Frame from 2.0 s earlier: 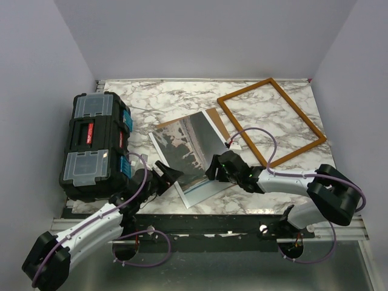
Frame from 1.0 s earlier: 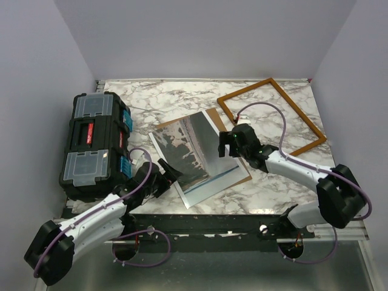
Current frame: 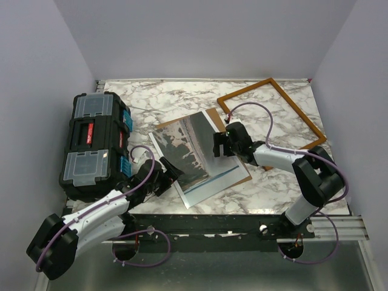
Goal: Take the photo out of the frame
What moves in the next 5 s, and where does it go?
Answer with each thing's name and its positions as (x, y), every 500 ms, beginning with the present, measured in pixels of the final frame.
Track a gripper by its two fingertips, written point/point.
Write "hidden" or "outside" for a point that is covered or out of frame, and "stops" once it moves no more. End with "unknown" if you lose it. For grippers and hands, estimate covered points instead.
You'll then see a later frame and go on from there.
robot's left gripper: (170, 184)/(183, 173) (170, 184)/(183, 172) (174, 181)/(185, 169) (174, 177)/(184, 167) (177, 174)/(181, 170) (183, 169)/(183, 169) (181, 171)/(181, 171) (178, 172)/(178, 172) (178, 174)/(178, 174) (170, 176)/(181, 164) (171, 174)/(180, 160)
robot's right gripper: (215, 150)/(232, 147) (215, 150)/(232, 148) (215, 150)/(232, 148) (215, 150)/(231, 148) (216, 149)/(232, 147) (216, 151)/(233, 148) (198, 171)/(215, 160) (190, 211)/(203, 192) (195, 194)/(198, 190) (201, 194)/(201, 194) (201, 193)/(201, 193)

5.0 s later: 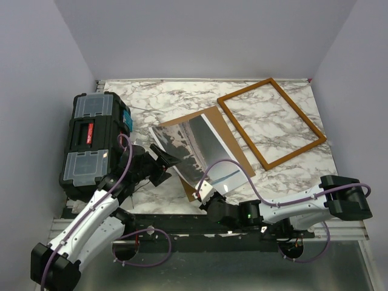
robot's left gripper: (171, 174)/(180, 160) (176, 171)/(184, 157) (177, 170)/(185, 156) (178, 169)/(185, 155) (177, 172)/(185, 159) (176, 173)/(183, 161) (178, 170)/(179, 169) (180, 168)/(180, 168) (181, 164)/(182, 164) (181, 159)/(182, 159) (180, 159)/(180, 158)
robot's right gripper: (201, 193)/(201, 193) (200, 194)/(200, 194) (200, 193)/(200, 193) (198, 193)/(198, 193) (198, 194)/(198, 194) (198, 194)/(198, 194) (197, 195)/(198, 193) (192, 203)/(206, 189) (193, 206)/(209, 190) (198, 207)/(212, 190) (196, 222)/(204, 201)

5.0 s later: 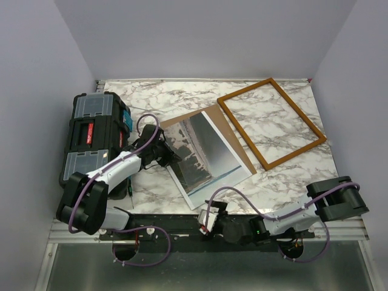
landscape photo print: (201, 157) (201, 157) (201, 157) (201, 157) (201, 157) (201, 162) (197, 172) (186, 187) (180, 193) (207, 178) (253, 139)
robot's right gripper: (196, 222)/(204, 201) (197, 220)/(200, 204) (195, 212)/(195, 204) (191, 213)/(191, 206) (188, 206)/(187, 203) (190, 204)/(190, 204) (191, 214)/(191, 214) (193, 222)/(193, 222) (211, 195)/(211, 195) (243, 144)/(243, 144) (286, 118)/(286, 118)

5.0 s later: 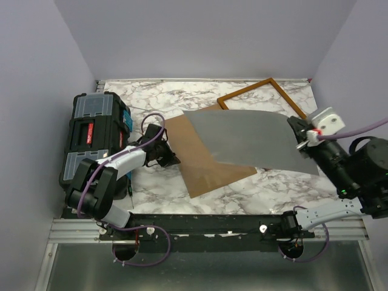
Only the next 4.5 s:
landscape photo print: (253, 138) (219, 145) (208, 150) (206, 144) stops
robot's left gripper: (179, 161)/(179, 161) (178, 163)/(179, 162) (179, 163)/(179, 163) (179, 164)/(180, 164) (176, 168)/(180, 164) (168, 171)/(175, 164) (148, 161)/(160, 155) (128, 162)/(143, 158) (106, 168)/(123, 164) (83, 168)/(101, 165)
robot's right gripper: (287, 117)/(287, 117) (197, 176)/(197, 176) (195, 176)/(195, 176) (188, 173)/(188, 173) (190, 174)/(190, 174) (190, 176)/(190, 176) (190, 181)/(190, 180) (189, 203)/(192, 181) (218, 180)/(238, 168) (262, 149)/(278, 150)

